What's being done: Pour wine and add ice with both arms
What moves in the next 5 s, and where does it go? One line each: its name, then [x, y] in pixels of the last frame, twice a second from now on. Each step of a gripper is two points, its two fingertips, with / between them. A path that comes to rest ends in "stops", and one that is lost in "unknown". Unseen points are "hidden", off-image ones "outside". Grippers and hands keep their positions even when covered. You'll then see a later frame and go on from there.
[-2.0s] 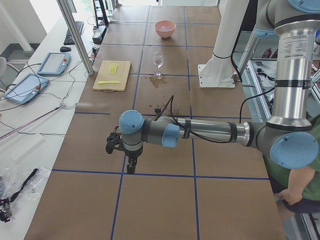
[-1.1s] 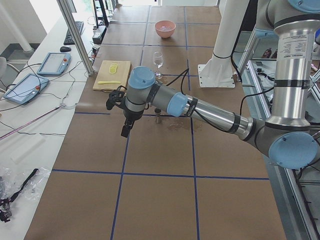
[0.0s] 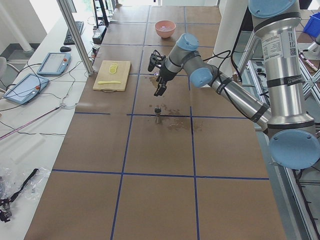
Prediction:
robot's left gripper: [155, 96]/[157, 83] [162, 102]/[163, 89] [170, 104]/[170, 92] [174, 111]/[172, 100] [171, 117]/[168, 105] [166, 119]/[164, 108] [163, 120]/[161, 109] [160, 121]/[159, 110] [158, 120]/[156, 110] [157, 120]/[156, 112] [156, 119]/[155, 115]
robot's right gripper: [155, 3]/outside [154, 2]/outside [153, 2]/outside [155, 7]/[156, 4] [158, 10]/[159, 6] [164, 15]/[164, 10] [164, 17]/[164, 13] stops

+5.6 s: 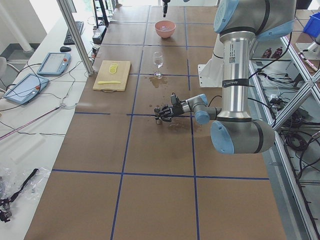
steel jigger: [158, 115] [154, 104] [151, 93] [147, 81] [145, 69] [149, 63] [152, 57] [155, 54] stops
robot's left gripper: [155, 119]/[155, 116] [153, 112]/[153, 110] [148, 99]/[148, 97] [143, 83]/[143, 81] [141, 71]/[142, 69] [144, 63]/[145, 61] [150, 59]/[150, 57] [152, 57]/[153, 56] stops

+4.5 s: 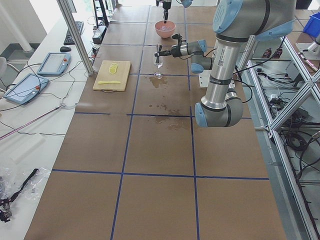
steel jigger: [158, 54] [157, 54] [156, 54] [156, 54] [155, 54] [155, 54] [155, 54] [154, 54] [154, 54] [153, 56] [153, 59]
robot's left gripper: [155, 56]/[156, 56] [154, 56]/[155, 57] [154, 56]/[155, 57] [153, 55]/[154, 57] [153, 55]/[154, 57] [153, 55]/[153, 57] [152, 54]/[153, 56] [152, 53]/[153, 55] [151, 53]/[152, 55] [150, 55]/[151, 57] [150, 58]/[151, 60]

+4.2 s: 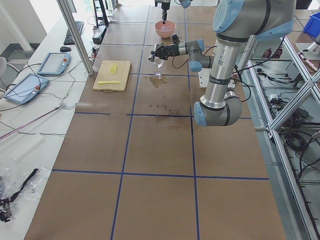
steel jigger: [154, 54] [153, 57] [153, 60] [153, 63] [152, 68] [152, 73] [152, 79] [152, 80] [153, 88] [154, 96] [155, 101]
robot's left gripper: [151, 54]/[152, 56] [150, 56]/[151, 58] [150, 59]/[151, 61] [150, 63]/[150, 65] [149, 68]/[150, 69] [149, 75]/[150, 77] [149, 79]/[150, 81] [149, 80]/[150, 82] [150, 89]/[151, 89] [151, 99]/[152, 98] [152, 105]/[152, 103]
robot's right gripper: [164, 25]/[163, 20] [164, 28]/[163, 23] [163, 29]/[162, 25] [164, 30]/[163, 25] [164, 30]/[164, 26] [164, 30]/[164, 27] [164, 30]/[164, 28] [164, 30]/[164, 28] [162, 27]/[162, 26] [161, 25]/[161, 24] [161, 24]/[161, 23]

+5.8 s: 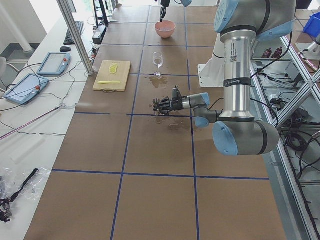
clear ice cube: [161, 22] [160, 21] [160, 20] [159, 20] [159, 20] [159, 20] [158, 21] [158, 22] [157, 23] [155, 30] [157, 38]
robot's left gripper: [153, 109]/[154, 107] [154, 111]/[154, 108] [154, 112]/[154, 110] [154, 113]/[154, 111] [154, 114]/[154, 112] [154, 116]/[155, 111] [157, 119]/[157, 108] [161, 119]/[163, 109] [168, 118]/[171, 107] [175, 120]/[177, 109] [177, 119]/[179, 108]
robot's right gripper: [161, 23]/[160, 22] [161, 21]/[160, 20] [159, 21]/[159, 20] [159, 20]/[158, 20] [159, 21]/[158, 20] [159, 21]/[158, 20] [158, 21]/[158, 21] [158, 23]/[157, 22] [156, 24]/[155, 23] [155, 30]/[155, 30] [158, 41]/[158, 41]

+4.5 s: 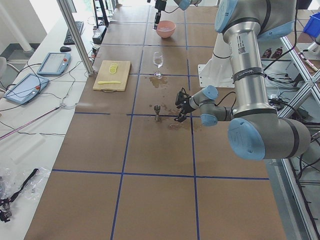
clear ice cube: [155, 29] [157, 38] [158, 46] [160, 48] [161, 49] [161, 52] [160, 56] [159, 60] stops
robot's left gripper: [175, 120]/[177, 109] [177, 119]/[179, 108] [175, 117]/[178, 105] [174, 115]/[177, 102] [173, 114]/[176, 101] [171, 115]/[176, 103] [159, 117]/[166, 105] [136, 120]/[143, 108] [121, 132]/[128, 118] [121, 156]/[129, 139] [126, 166]/[132, 148]
robot's right gripper: [155, 29]/[155, 29] [158, 41]/[157, 40] [158, 49]/[158, 48] [160, 52]/[160, 51] [161, 52]/[160, 51] [161, 51]/[160, 48] [158, 45]/[158, 42] [152, 35]/[151, 30] [148, 22]/[146, 16] [152, 12]/[150, 6] [158, 3]/outside

